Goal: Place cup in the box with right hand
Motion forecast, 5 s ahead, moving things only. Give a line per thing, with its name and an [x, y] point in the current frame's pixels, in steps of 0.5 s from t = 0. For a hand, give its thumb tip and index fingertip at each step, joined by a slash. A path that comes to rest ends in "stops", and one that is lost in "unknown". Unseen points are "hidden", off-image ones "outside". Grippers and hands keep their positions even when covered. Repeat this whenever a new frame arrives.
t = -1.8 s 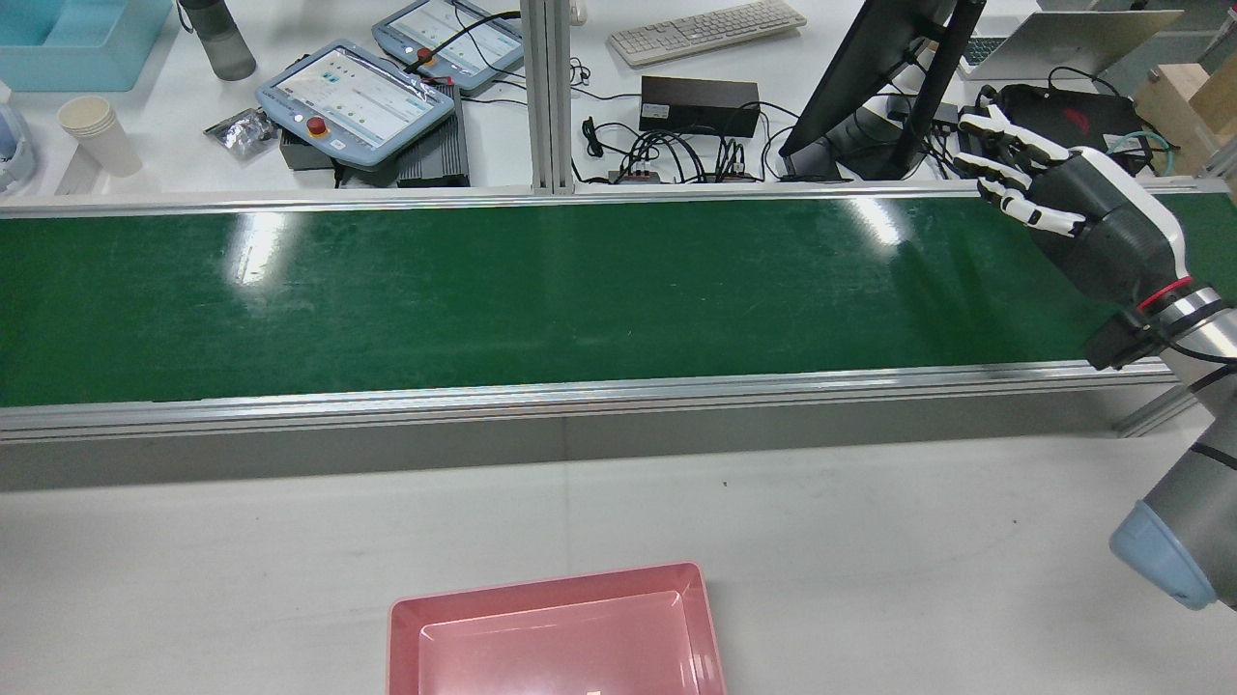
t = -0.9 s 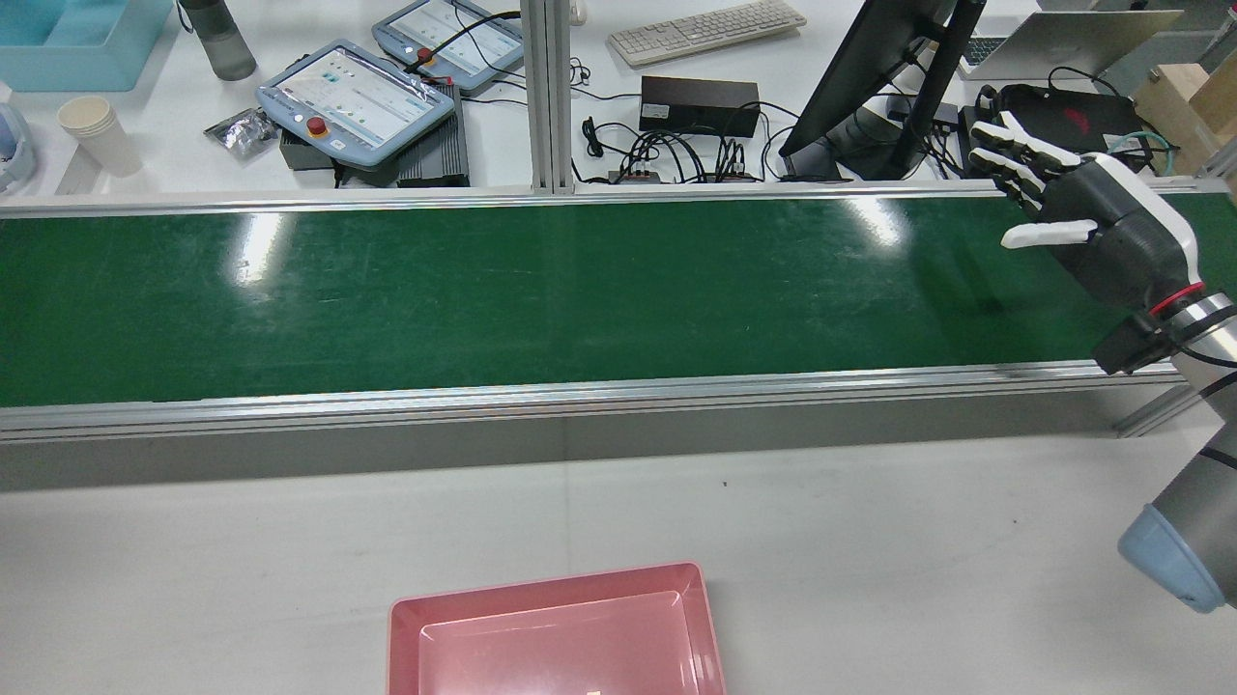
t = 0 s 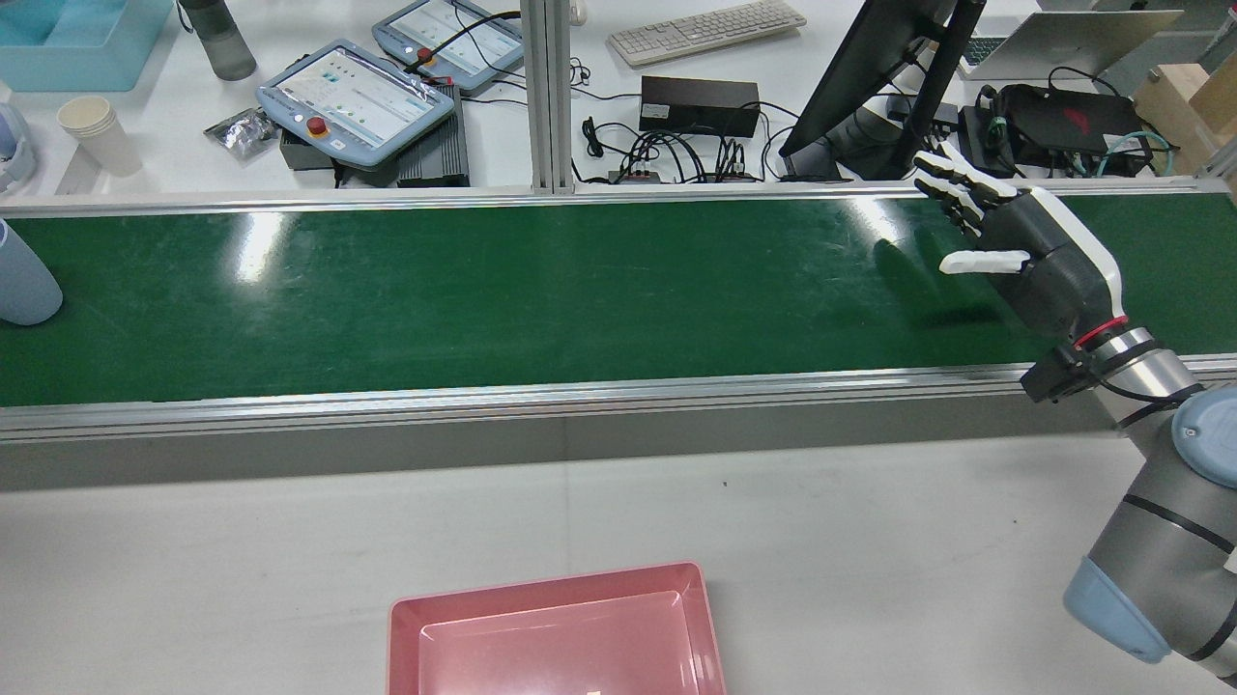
blue plastic cup: [8, 272] [70, 266] [149, 263] [228, 261] [305, 257] [383, 254] [460, 252] [535, 250] [610, 248] [685, 246] [758, 244]
five-fingered robot hand: [941, 265]/[916, 156] [887, 239]/[878, 133] [794, 234]/[804, 131] [763, 265]/[773, 164] [772, 265]/[781, 165] [777, 267]/[785, 168] [770, 276]/[780, 174] [767, 274]/[776, 176] [766, 274]/[773, 179] stops

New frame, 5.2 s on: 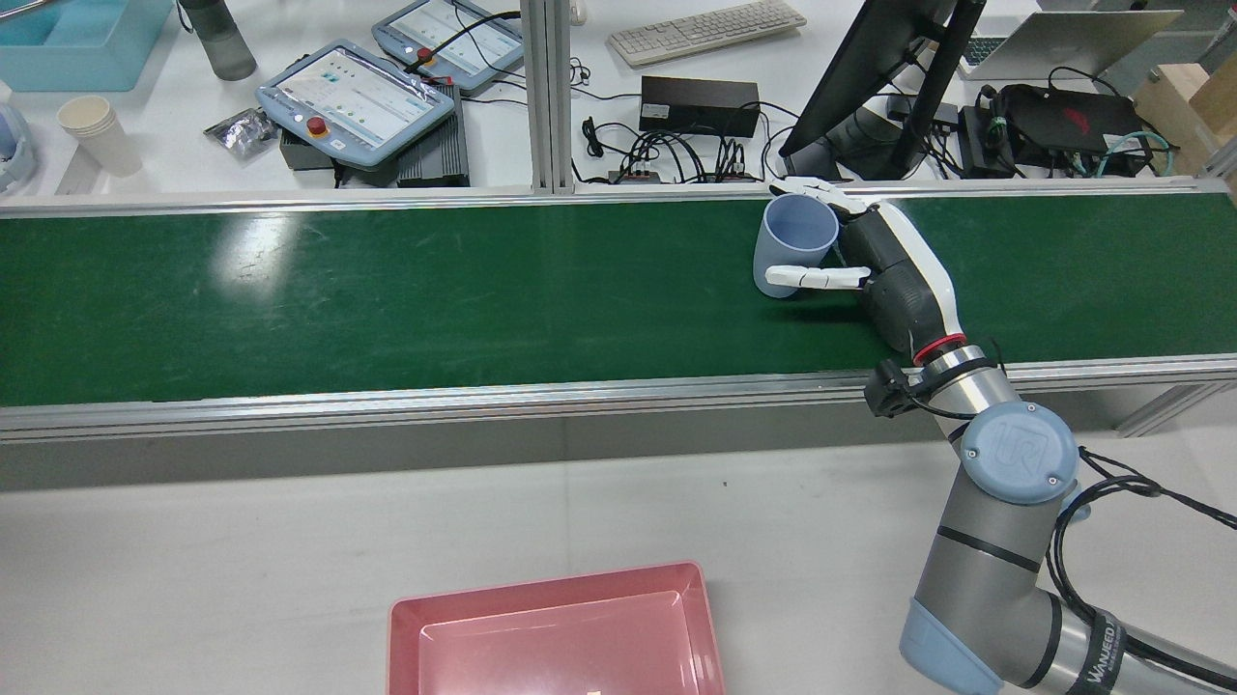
blue plastic cup: [792, 243] [831, 245] [852, 226] [780, 268] [661, 424] [584, 561] [561, 612] [542, 611] [614, 659] [642, 669] [644, 668]
five-fingered robot hand: [765, 274]/[769, 185] [794, 247]/[789, 197] [827, 218]/[808, 178] [738, 294]/[703, 210] [609, 478]/[573, 375] [539, 624]/[507, 526] [523, 679]/[491, 578] [518, 691]/[471, 561] [539, 693]/[461, 505] [620, 565]/[550, 374] [807, 347]/[750, 212]

